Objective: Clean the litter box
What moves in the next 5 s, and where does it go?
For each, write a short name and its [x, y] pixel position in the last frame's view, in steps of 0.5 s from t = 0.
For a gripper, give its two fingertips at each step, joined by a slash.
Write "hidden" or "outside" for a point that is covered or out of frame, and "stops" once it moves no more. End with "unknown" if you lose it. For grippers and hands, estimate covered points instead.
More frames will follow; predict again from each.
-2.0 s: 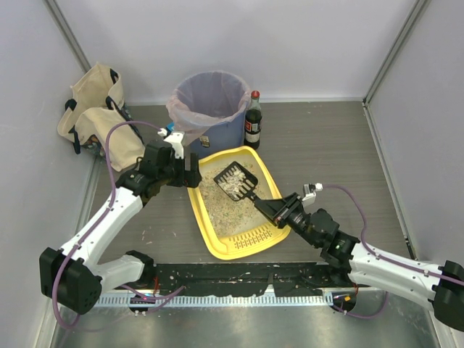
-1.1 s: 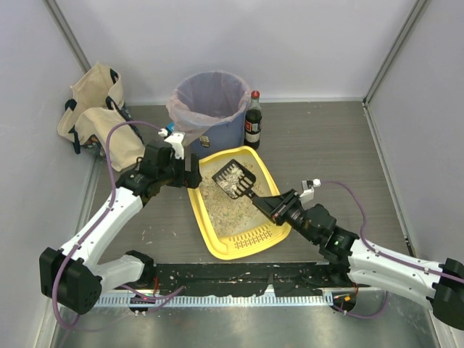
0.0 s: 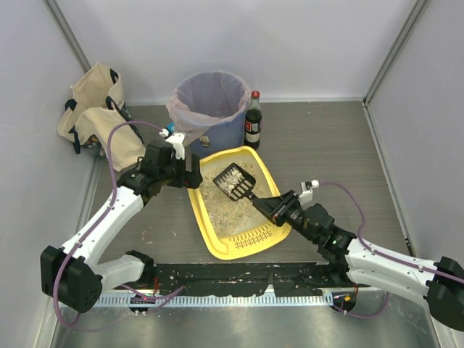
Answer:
black slotted litter scoop: [239, 186] [240, 185] [241, 186] [241, 185] [242, 186] [242, 182] [246, 177] [255, 168] [260, 150] [248, 125] [234, 91]
pale litter clumps: [232, 180] [233, 178] [234, 179] [234, 178] [234, 180] [234, 176] [238, 170] [247, 161] [250, 142] [238, 117] [225, 84]
robot's left gripper: [178, 175]/[202, 179] [179, 175]/[202, 179] [178, 175]/[202, 179] [179, 175]/[202, 179] [184, 178]/[206, 182] [192, 181]/[210, 184] [197, 177]/[215, 179] [183, 163]/[206, 166] [166, 157]/[192, 159] [162, 160]/[189, 162] [163, 160]/[189, 163]
robot's right gripper: [253, 201]/[254, 203] [254, 199]/[255, 201] [255, 199]/[255, 201] [255, 197]/[256, 199] [258, 198]/[258, 200] [256, 195]/[256, 197] [259, 193]/[259, 195] [267, 187]/[267, 189] [273, 167]/[274, 170] [264, 142]/[265, 144] [251, 109]/[251, 111]

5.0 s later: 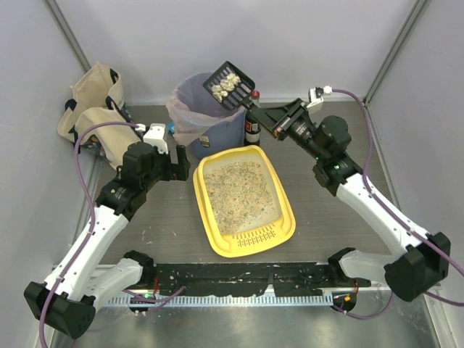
black slotted litter scoop: [235, 93] [232, 80] [237, 82] [222, 100] [213, 107] [205, 109] [208, 105] [210, 102] [238, 103] [239, 152] [243, 176]
pale litter clumps: [225, 86] [223, 75] [229, 79] [214, 99] [207, 109] hidden hidden hidden hidden hidden hidden
robot's right gripper: [253, 111]/[253, 113] [246, 95]/[248, 97] [248, 96]/[251, 97] [231, 114]/[235, 113] [226, 119]/[230, 117] [218, 128]/[222, 124] [221, 132]/[224, 128] [224, 125]/[228, 121] [251, 127]/[255, 125] [254, 173]/[256, 173] [253, 194]/[255, 195]

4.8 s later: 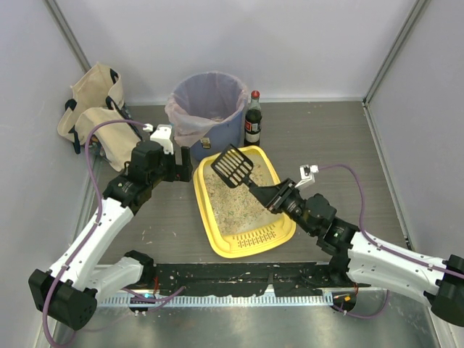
black slotted litter scoop: [238, 171] [249, 182] [254, 190] [251, 185] [244, 185] [243, 190] [244, 196] stops
robot's left gripper: [165, 163]/[192, 166] [165, 163]/[192, 166] [165, 163]/[192, 166] [165, 163]/[192, 166] [165, 163]/[192, 166] [165, 163]/[192, 166] [165, 163]/[192, 166] [165, 163]/[192, 166] [153, 161]/[180, 160] [136, 160]/[164, 155] [126, 156]/[155, 150]
robot's right gripper: [251, 188]/[253, 189] [259, 200]/[260, 202] [260, 205]/[262, 207] [257, 196]/[258, 199] [247, 196]/[248, 198] [243, 194]/[250, 201] [246, 193]/[260, 198] [243, 191]/[258, 191] [269, 151]/[282, 153] [325, 138]/[336, 144] [359, 137]/[374, 143]

